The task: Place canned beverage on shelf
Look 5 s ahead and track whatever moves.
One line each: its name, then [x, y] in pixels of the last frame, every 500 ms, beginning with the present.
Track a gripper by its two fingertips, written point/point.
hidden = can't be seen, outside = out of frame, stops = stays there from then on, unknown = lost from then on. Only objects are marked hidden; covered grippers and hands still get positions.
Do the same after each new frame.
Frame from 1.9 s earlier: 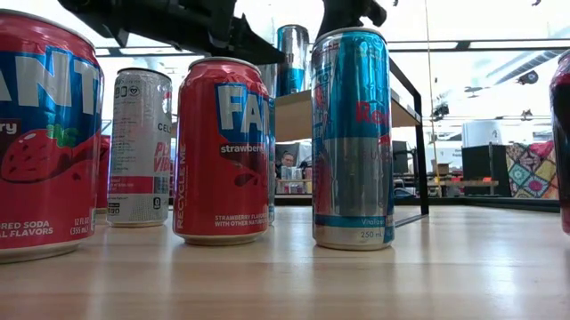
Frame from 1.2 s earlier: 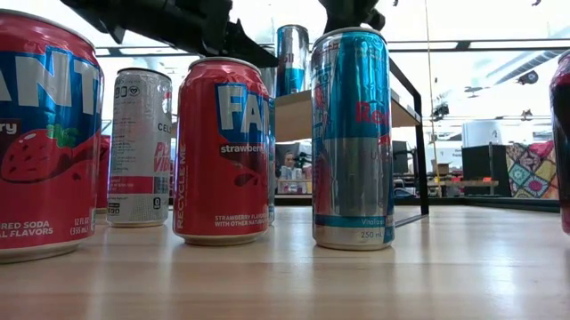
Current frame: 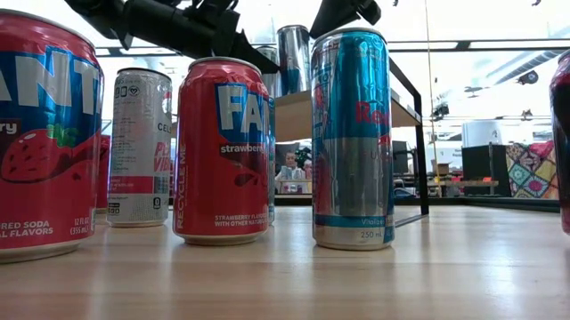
blue and silver Red Bull can: [295, 65] [299, 67] [299, 67] [299, 67] [299, 67] [301, 68] [301, 68] [300, 69] [300, 69] [303, 71] [306, 74]
robot's left gripper: [277, 69]/[277, 69] [279, 67]/[279, 67] [281, 60]/[281, 60] [284, 46]/[284, 46] [291, 48]/[291, 48] [297, 56]/[297, 56] [258, 7]/[258, 7] outside outside outside outside
robot's right gripper: [312, 36]/[312, 36] [324, 33]/[324, 33] [343, 22]/[343, 22] [340, 33]/[340, 33] [344, 44]/[344, 44] [341, 42]/[341, 42] [299, 36]/[299, 36] [294, 44]/[294, 44] [285, 61]/[285, 61] [291, 59]/[291, 59] [297, 65]/[297, 65]

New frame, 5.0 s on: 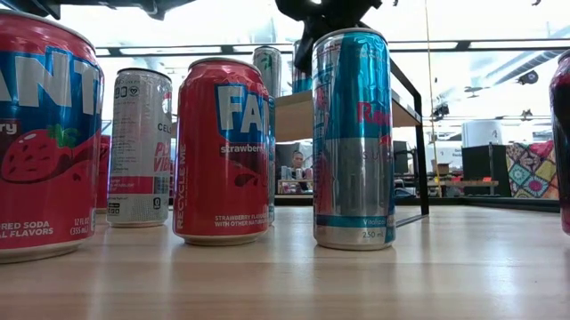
robot's right gripper: [297, 65]/[297, 65] [305, 73]/[305, 73] [306, 75]/[306, 75] [281, 41]/[281, 41] [293, 11]/[293, 11] [321, 33]/[321, 33] [322, 41]/[322, 41] [324, 47]/[324, 47] [323, 46]/[323, 46] [319, 51]/[319, 51] [319, 49]/[319, 49]

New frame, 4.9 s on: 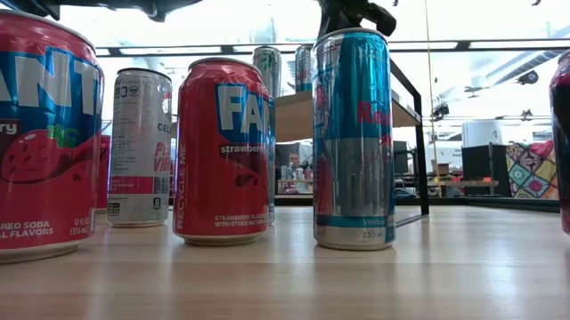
robot's left gripper: outside outside outside outside outside [264, 6]/[264, 6] [263, 8]/[263, 8] [262, 11]/[262, 11] [262, 11]/[262, 11] outside outside
robot's right gripper: [319, 50]/[319, 50] [319, 47]/[319, 47] [314, 33]/[314, 33] [334, 39]/[335, 39] [355, 61]/[355, 61] [312, 46]/[312, 46] [317, 59]/[317, 59] [320, 58]/[320, 58] [323, 56]/[323, 56] [318, 16]/[318, 16] [318, 3]/[318, 4]

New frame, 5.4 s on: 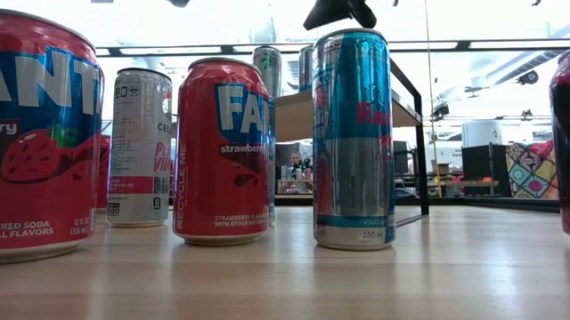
robot's right gripper: [306, 30]/[306, 30] [302, 42]/[302, 42] [307, 48]/[307, 48] [315, 49]/[315, 49] [318, 38]/[318, 38] [344, 47]/[344, 47] [342, 54]/[342, 54] [338, 54]/[338, 54] [338, 59]/[338, 59] [344, 56]/[344, 56] [331, 52]/[331, 52]

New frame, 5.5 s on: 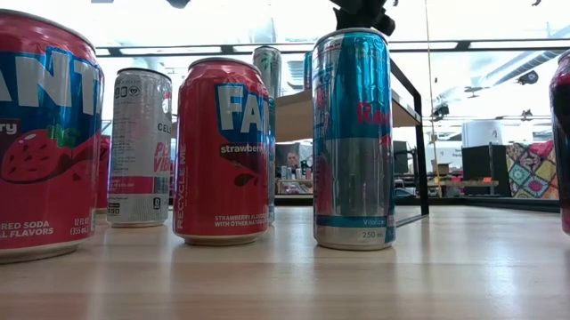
robot's left gripper: outside outside outside outside outside outside outside outside [252, 48]/[252, 48] [260, 77]/[260, 77] [260, 82]/[260, 82]
robot's right gripper: [334, 56]/[334, 56] [342, 52]/[342, 52] [338, 32]/[338, 32] [364, 54]/[364, 54] [333, 72]/[333, 72] [329, 70]/[329, 70] [328, 69]/[328, 69] [341, 67]/[341, 67] [350, 63]/[350, 63] stops

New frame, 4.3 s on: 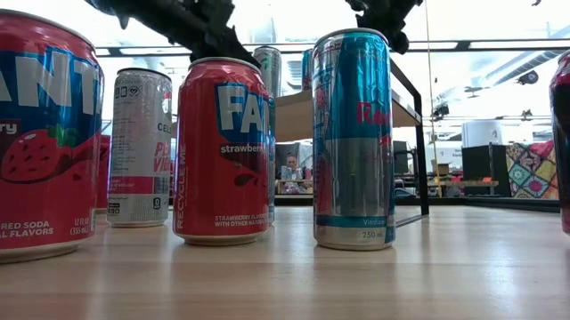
robot's left gripper: [259, 68]/[259, 68] [261, 80]/[261, 80] [259, 77]/[259, 77] [246, 18]/[246, 18] outside outside outside [103, 9]/[103, 9] [56, 31]/[56, 31] [59, 45]/[59, 45] [99, 66]/[103, 64]
robot's right gripper: [349, 63]/[349, 63] [350, 63]/[350, 63] [350, 63]/[350, 63] [353, 35]/[353, 35] outside outside outside outside stops

